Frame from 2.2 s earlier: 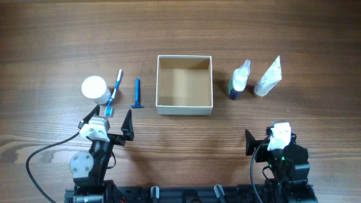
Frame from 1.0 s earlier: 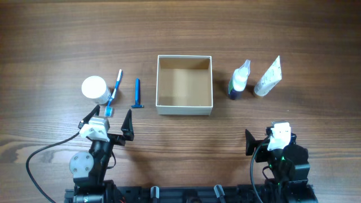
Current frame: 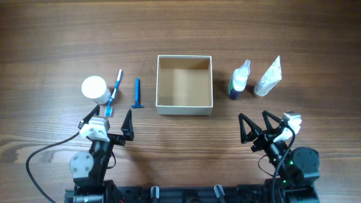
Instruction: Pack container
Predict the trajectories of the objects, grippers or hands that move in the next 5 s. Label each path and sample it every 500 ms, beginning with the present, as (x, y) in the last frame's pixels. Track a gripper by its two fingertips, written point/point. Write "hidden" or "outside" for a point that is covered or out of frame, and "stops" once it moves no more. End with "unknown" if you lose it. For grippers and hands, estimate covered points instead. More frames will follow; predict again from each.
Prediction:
pump bottle with blue liquid: (239, 81) (239, 81) (239, 81) (239, 81) (239, 81) (239, 81) (241, 81) (234, 78) (217, 80) (200, 81) (198, 74)
robot's right gripper: (242, 115)/(263, 112) (243, 75)/(268, 72) (238, 51)/(268, 57) (236, 61)/(260, 68) (236, 65)/(251, 70) (238, 72)/(250, 76) (243, 71)/(250, 73) (246, 67)/(254, 69) (216, 54)/(221, 53) (193, 53)/(198, 53) (196, 50)/(201, 49)

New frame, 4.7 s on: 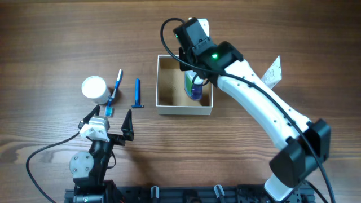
pump bottle with blue liquid: (195, 81) (200, 70) (202, 68) stops
white tube: (269, 78) (269, 78) (269, 78) (269, 78) (269, 78) (269, 78) (266, 78) (233, 74) (211, 75) (207, 82) (206, 83)
robot's right gripper: (190, 54)/(195, 53) (200, 44)/(205, 44) (195, 42)/(211, 42) (216, 42)/(243, 45) (266, 53)/(293, 62) (268, 66)/(285, 71) (277, 70)/(278, 70) (245, 69)/(246, 69) (215, 67)/(216, 67) (207, 74)/(213, 74) (208, 60)/(240, 63)

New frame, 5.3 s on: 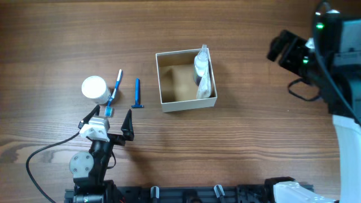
round white jar: (96, 90) (96, 90) (96, 90) (96, 90) (96, 90) (98, 90) (98, 84) (125, 66) (175, 70) (180, 72) (180, 73)
robot's left gripper: (100, 106)/(129, 110) (103, 106)/(130, 110) (78, 84)/(109, 77) (83, 89)/(110, 80) (82, 89)/(107, 82) (87, 90)/(106, 84) (86, 88)/(106, 83) (123, 61)/(147, 63) (166, 68)/(187, 72) (170, 69)/(190, 73) (166, 63)/(192, 67)
robot's right gripper: (275, 43)/(307, 59) (285, 48)/(315, 67) stops

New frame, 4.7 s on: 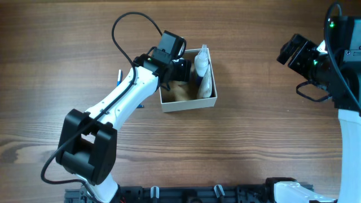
blue and white toothbrush: (116, 95) (116, 95) (116, 95) (116, 95) (116, 97) (126, 87) (144, 75) (153, 77) (162, 80) (165, 81) (165, 81)
robot's left gripper: (169, 67)/(190, 70) (162, 61)/(190, 65) (105, 80)/(132, 75) (109, 95)/(125, 93) (118, 94)/(119, 94) (121, 89)/(121, 89) (165, 65)/(166, 65) (163, 76)/(170, 75) (134, 79)/(153, 77) (130, 85)/(143, 85) (136, 92)/(141, 92)

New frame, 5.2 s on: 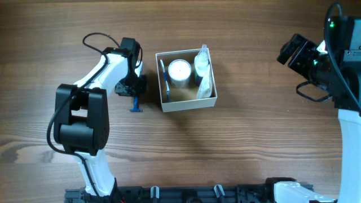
blue razor: (136, 98) (144, 88) (171, 86) (186, 91) (192, 93) stops
robot's left gripper: (137, 96)/(138, 96) (147, 67)/(148, 67) (171, 80)/(175, 80) (140, 75)/(170, 74) (123, 74)/(158, 72) (99, 75)/(135, 69) (89, 115)/(117, 104) (99, 127)/(124, 119) (101, 129)/(125, 122) stops

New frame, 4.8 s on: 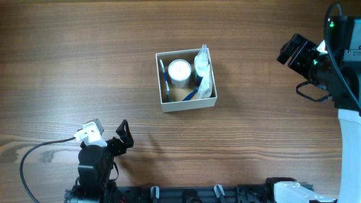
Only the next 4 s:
robot's right gripper: (284, 48)/(315, 67) (296, 44)/(328, 62) (270, 87)/(306, 82) (257, 102)/(290, 97) (253, 105)/(284, 101) stops

